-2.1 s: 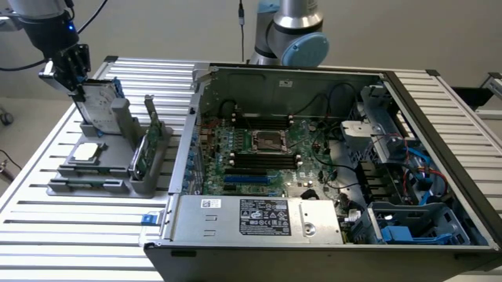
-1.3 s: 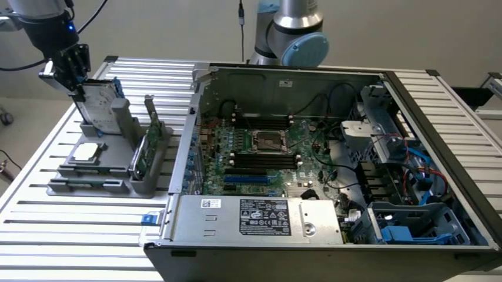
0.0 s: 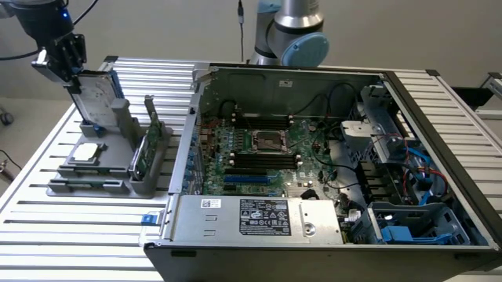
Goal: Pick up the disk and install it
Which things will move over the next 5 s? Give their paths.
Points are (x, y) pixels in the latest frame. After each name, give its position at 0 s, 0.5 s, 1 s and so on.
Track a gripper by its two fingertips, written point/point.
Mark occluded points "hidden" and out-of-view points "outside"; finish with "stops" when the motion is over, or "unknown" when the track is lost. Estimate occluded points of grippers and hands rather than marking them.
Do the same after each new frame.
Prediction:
hard disk in blue caddy: (100, 100) (95, 91) (92, 82) (91, 73) (90, 64) (89, 55) (92, 48) (98, 42) (107, 37) (117, 33) (129, 31)
gripper: (83, 88)/(79, 94) (79, 79)/(74, 86) (74, 70)/(69, 76) (69, 61)/(63, 67) (68, 50)/(62, 56) (70, 40)/(64, 46) (73, 34)/(67, 39) (79, 27)/(73, 33) (87, 21)/(81, 26) (97, 15)/(91, 20) (109, 11)/(104, 17)

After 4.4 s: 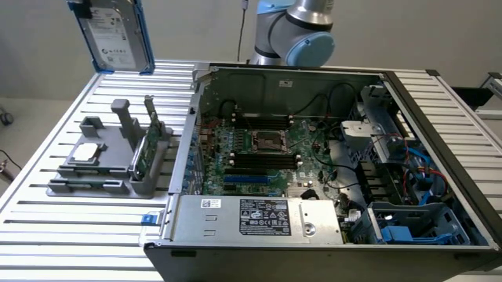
hard disk in blue caddy: (115, 33) (126, 32) (138, 30) (150, 29) (163, 28) (176, 27) (188, 26) (201, 26) (210, 29) (216, 33) (222, 37)
gripper: (94, 16)/(89, 21) (106, 11)/(101, 17) (119, 11)/(115, 16) (133, 11)/(129, 16) (146, 10)/(142, 16) (159, 9)/(155, 14) (171, 7)/(168, 12) (184, 7)/(181, 13) (196, 8)/(194, 14) (202, 13)/(200, 19) (202, 19)/(200, 26)

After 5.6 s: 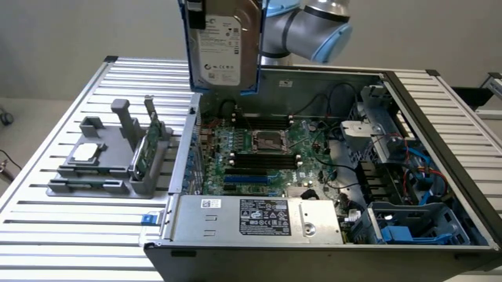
hard disk in blue caddy: (224, 44) (232, 46) (242, 49) (255, 51) (269, 53) (283, 55) (297, 58) (312, 62) (328, 68) (343, 76) (357, 83)
gripper: (205, 27)/(203, 35) (212, 30)/(211, 37) (222, 33)/(222, 40) (235, 35)/(234, 43) (248, 38)/(248, 46) (261, 40)/(261, 48) (274, 43)/(275, 51) (289, 48)/(291, 56) (305, 54)/(308, 63) (320, 61)/(323, 71) (333, 70)/(338, 80)

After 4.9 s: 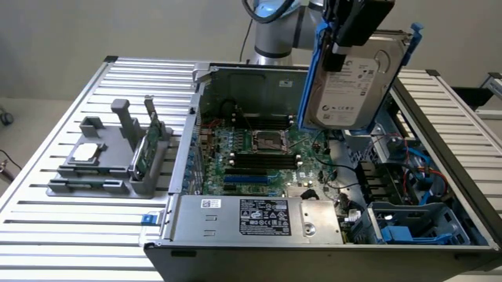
hard disk in blue caddy: (355, 81) (366, 91) (378, 100) (390, 109) (400, 120) (410, 131) (427, 142) (443, 152) (452, 160) (452, 166) (450, 171)
gripper: (331, 68)/(335, 78) (342, 76)/(348, 87) (352, 86)/(358, 98) (360, 97)/(366, 110) (368, 108)/(376, 122) (382, 119)/(390, 134) (403, 128)/(414, 145) (426, 136)/(438, 153) (439, 146)/(452, 163) (439, 150)/(452, 168) (435, 155)/(447, 173)

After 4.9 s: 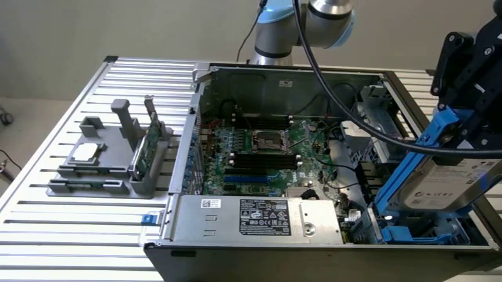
hard disk in blue caddy: (450, 170) (449, 174) (449, 177) (449, 178) (448, 179) (446, 181) (444, 182) (442, 185) (438, 189) (435, 193) (431, 197)
gripper: (436, 154)/(448, 172) (433, 159)/(444, 177) (436, 160)/(448, 178) (436, 161)/(447, 179) (434, 162)/(446, 179) (432, 162)/(443, 179) (430, 164)/(441, 181) (428, 167)/(438, 183) (425, 170)/(435, 186) (420, 174)/(430, 191) (416, 178)/(426, 195)

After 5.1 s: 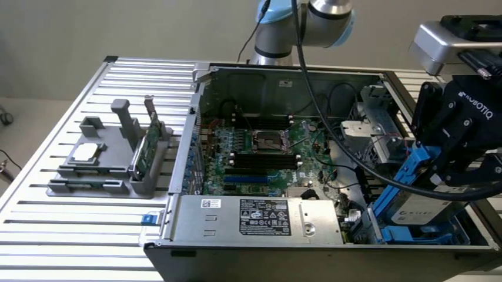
hard disk in blue caddy: (431, 198) (427, 203) (423, 208) (419, 212) (415, 216) (412, 220) (410, 222) (409, 224) (408, 226) (406, 228) (405, 230)
gripper: (416, 179)/(425, 195) (412, 183)/(421, 199) (408, 187)/(417, 203) (406, 193)/(414, 209) (402, 197)/(409, 213) (397, 200)/(405, 216) (394, 203)/(402, 219) (393, 205)/(400, 221) (393, 205)/(400, 221) (391, 207)/(398, 222) (389, 209)/(396, 224)

